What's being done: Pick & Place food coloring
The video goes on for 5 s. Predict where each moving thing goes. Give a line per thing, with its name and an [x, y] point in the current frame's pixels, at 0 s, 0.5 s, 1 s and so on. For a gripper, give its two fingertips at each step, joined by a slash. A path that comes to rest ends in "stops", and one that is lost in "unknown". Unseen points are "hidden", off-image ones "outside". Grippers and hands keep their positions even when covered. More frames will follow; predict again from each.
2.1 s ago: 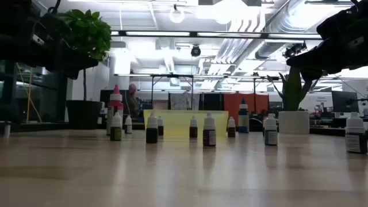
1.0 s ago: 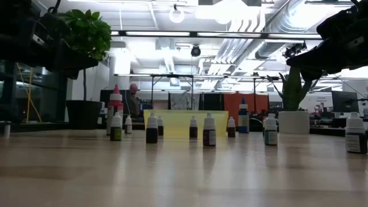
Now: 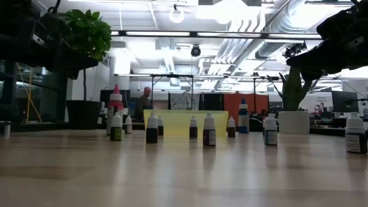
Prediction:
robot's left gripper: [96, 66]/[96, 66] [96, 58]/[96, 58] [101, 29]/[101, 29] outside outside outside [124, 31]/[124, 31] [122, 63]/[122, 58] [121, 84]/[124, 84] [116, 98]/[119, 99] [116, 96]/[120, 95]

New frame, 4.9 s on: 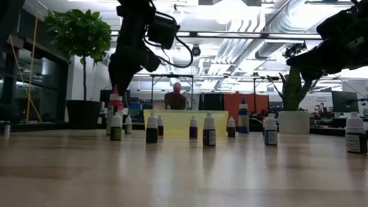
large pink food coloring bottle: [115, 110] [115, 110] [115, 110] [120, 97] [137, 75] [160, 64] [177, 68] [171, 85] [165, 101] [160, 113] [158, 115]
robot's left gripper: [116, 97]/[120, 97] [112, 101]/[115, 100] [114, 101]/[116, 101] [116, 92]/[117, 92] [135, 65]/[137, 63] [158, 55]/[161, 51] [173, 59]/[176, 56] [158, 72]/[161, 71] [157, 90]/[159, 91] [157, 103]/[159, 104] [156, 104]/[159, 105]

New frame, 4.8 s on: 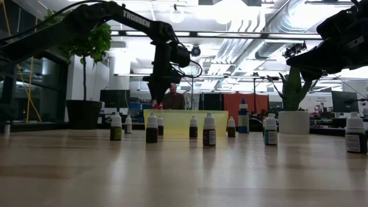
robot's left gripper: [155, 103]/[158, 104] [156, 107]/[159, 108] [159, 106]/[162, 107] [159, 105]/[162, 106] [164, 86]/[170, 88] [159, 51]/[166, 47] [166, 11]/outside [76, 11]/outside outside outside outside

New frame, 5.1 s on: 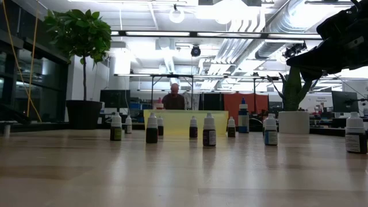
large purple food coloring bottle: hidden hidden hidden hidden hidden hidden hidden [144, 30] [174, 53] [171, 79] [161, 99]
robot's left gripper: outside outside outside outside outside outside outside [136, 27]/[139, 21] [176, 47]/[180, 44] [164, 79]/[169, 78] [157, 96]/[162, 96]

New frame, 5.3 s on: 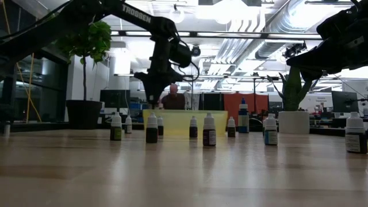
robot's left gripper: [149, 102]/[153, 103] [152, 107]/[156, 108] [153, 108]/[160, 109] [155, 104]/[164, 105] [165, 83]/[172, 83] [164, 67]/[175, 63] [145, 75]/[157, 74] [129, 95]/[139, 96] [126, 111]/[135, 113] [124, 118]/[133, 120] [126, 119]/[132, 121]

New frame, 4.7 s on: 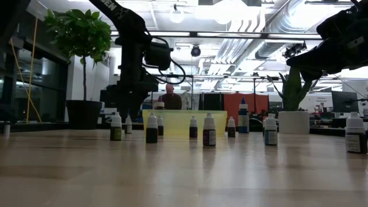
small white-capped food coloring bottle: [128, 124] [128, 124] [128, 124] [130, 115] [131, 106] [148, 90] [155, 106] [156, 115] [157, 121] [158, 124] [158, 124]
robot's left gripper: [125, 119]/[132, 121] [126, 120]/[131, 121] [126, 123]/[131, 124] [127, 123]/[128, 123] [129, 105]/[131, 105] [146, 88]/[148, 88] [153, 104]/[154, 104] [155, 116]/[157, 116] [153, 120]/[155, 120] [154, 123]/[156, 124] [154, 119]/[160, 120]

